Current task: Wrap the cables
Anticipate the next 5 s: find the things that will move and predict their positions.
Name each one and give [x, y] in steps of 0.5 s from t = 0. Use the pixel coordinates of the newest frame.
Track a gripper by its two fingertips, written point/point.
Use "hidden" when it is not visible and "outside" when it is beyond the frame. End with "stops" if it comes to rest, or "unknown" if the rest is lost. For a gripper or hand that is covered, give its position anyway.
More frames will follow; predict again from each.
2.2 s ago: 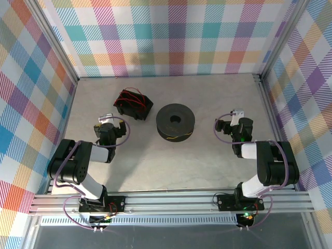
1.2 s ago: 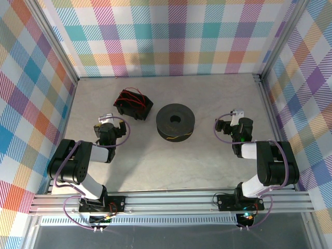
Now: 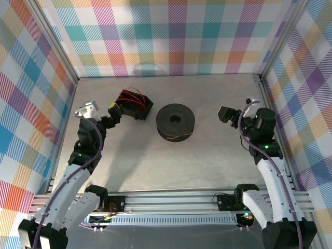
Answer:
robot's left gripper: [84, 114]/[104, 106] [94, 121]/[112, 112] [108, 123]/[121, 114] [117, 124]/[126, 116] [115, 119]/[125, 109] [116, 121]/[124, 113] [104, 131]/[114, 123] [87, 135]/[101, 121] [83, 148]/[97, 133] [83, 146]/[97, 131] [82, 144]/[95, 129]
robot's right gripper: [223, 107]/[240, 110] [214, 116]/[227, 122] [209, 119]/[219, 124] [203, 120]/[213, 124] [202, 121]/[213, 125] [202, 122]/[213, 126] [200, 122]/[210, 126] [162, 118]/[171, 116] [135, 110]/[141, 107] [133, 109]/[135, 108] [136, 101]/[136, 101]

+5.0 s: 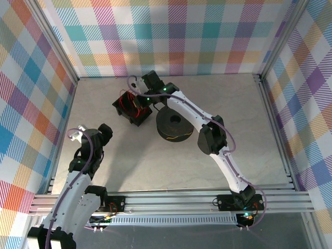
red cable: [130, 102] [136, 83] [178, 99] [211, 117] [208, 131] [202, 132] [200, 131] [201, 130] [202, 128] [205, 125] [208, 126]
robot's left gripper: [82, 144]/[95, 129] [84, 141]/[99, 127] [103, 129]/[116, 120] [145, 101]/[163, 102] [167, 104]/[178, 110] [179, 113]/[187, 120] [182, 117]/[185, 120] [182, 116]/[182, 116] [171, 109]/[171, 109] [167, 111]/[171, 107] [150, 113]/[165, 106]
robot's right gripper: [136, 102]/[137, 102] [142, 84]/[142, 83] [192, 102]/[192, 102] [218, 122]/[218, 122] [214, 130]/[214, 130] [210, 130]/[210, 130] [209, 130]/[209, 130] [212, 130]/[212, 130] [218, 131]/[218, 131] [219, 130]/[219, 130] [225, 130]/[225, 130]

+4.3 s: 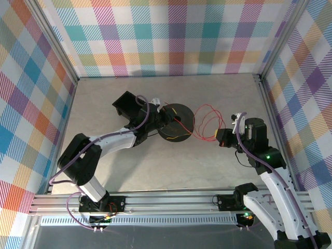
red cable: [203, 125] [207, 126] [210, 127] [213, 128] [213, 126] [214, 126] [215, 127] [214, 128] [207, 131] [194, 139] [188, 141]
dark grey spool with yellow wire: [175, 122] [175, 122] [175, 122] [175, 122] [173, 121] [168, 121] [162, 125] [162, 126] [162, 128] [161, 132] [160, 134]
robot's left gripper: [168, 109]/[168, 109] [157, 114]/[169, 104] [139, 119]/[154, 111] [157, 121]/[161, 115] [161, 112]/[161, 112] [159, 112]/[160, 112] [159, 114]/[162, 115] [155, 112]/[165, 113] [135, 108]/[157, 109] [128, 122]/[149, 121] [129, 124]/[150, 123]
robot's right gripper: [218, 131]/[219, 131] [223, 131]/[223, 131] [225, 131]/[225, 131] [226, 131]/[226, 131] [225, 131]/[226, 131] [226, 132]/[226, 132] [226, 133]/[226, 133] [226, 133]/[226, 133] [218, 137]/[218, 137] [207, 141]/[208, 141] [202, 141]/[202, 141]

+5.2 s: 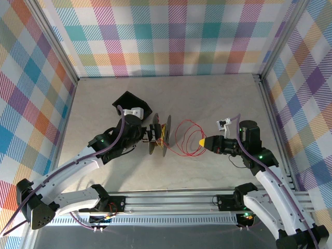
red cable: [187, 141] [184, 142] [183, 143] [184, 142] [183, 141] [183, 141] [183, 141] [183, 142] [183, 142] [181, 142] [179, 140]
dark grey spool with yellow wire: [160, 135] [160, 134] [161, 133] [161, 133] [161, 133] [162, 132] [162, 133] [162, 133] [162, 132] [159, 129] [158, 127]
robot's left gripper: [129, 124]/[150, 123] [130, 123]/[148, 123] [136, 119]/[150, 119] [144, 121]/[152, 121] [146, 121]/[150, 121] [146, 122]/[150, 122] [145, 122]/[152, 122] [145, 121]/[151, 122] [146, 122]/[147, 122] [140, 120]/[140, 120] [138, 117]/[138, 117]
robot's right gripper: [201, 141]/[201, 141] [198, 141]/[198, 141] [198, 141]/[198, 141] [198, 141]/[198, 141] [197, 139]/[197, 139] [197, 140]/[197, 140] [196, 140]/[196, 140] [195, 141]/[195, 141] [195, 141]/[195, 141] [197, 144]/[197, 144] [195, 145]/[195, 145]

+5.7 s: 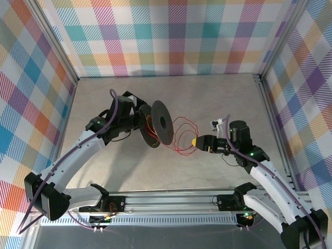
red cable: [179, 137] [178, 139] [180, 139] [182, 139] [186, 138] [189, 137] [192, 136] [195, 131] [199, 130] [201, 131] [203, 131]
dark grey spool with yellow wire: [156, 124] [155, 125] [155, 125] [157, 124] [157, 123] [154, 122] [148, 124] [153, 128] [159, 130] [149, 124] [139, 118]
robot's left gripper: [135, 117]/[136, 117] [134, 118]/[134, 118] [133, 118]/[134, 118] [135, 117]/[135, 117] [138, 117]/[138, 117] [135, 117]/[135, 116] [123, 119]/[124, 119] [132, 122]/[132, 122] [139, 123]/[139, 123] [126, 122]/[126, 122] [116, 119]/[117, 118]
robot's right gripper: [194, 141]/[199, 141] [197, 137]/[204, 138] [205, 135]/[207, 137] [194, 138]/[196, 140] [194, 139]/[194, 139] [208, 137]/[208, 137] [220, 135]/[220, 135] [222, 122]/[222, 122] [225, 115]/[225, 115] [219, 118]/[220, 118] [233, 129]/[233, 129]

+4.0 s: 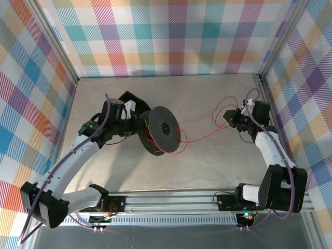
red cable: [199, 130] [201, 131] [203, 131] [206, 130] [209, 127] [190, 122] stops
dark grey spool with yellow wire: [159, 130] [149, 124] [139, 118] [139, 103] [142, 107] [139, 107] [142, 109] [145, 110] [148, 112] [149, 112] [150, 113]
robot's left gripper: [139, 123]/[139, 123] [126, 122]/[126, 122] [117, 119]/[117, 119] [115, 103]/[115, 103] [120, 104]/[120, 104] [117, 107]/[117, 107] [120, 106]/[120, 105] [122, 107]/[123, 107] [126, 109]/[126, 108] [127, 109]/[127, 109] [129, 109]/[129, 109]
robot's right gripper: [224, 115]/[225, 115] [219, 118]/[220, 118] [233, 129]/[233, 129] [241, 133]/[242, 134] [242, 129]/[242, 129] [221, 118]/[225, 124] [202, 113]/[205, 119] [186, 112]/[190, 114] [179, 112]/[185, 108] [174, 111]/[180, 106] [175, 108]/[178, 106]

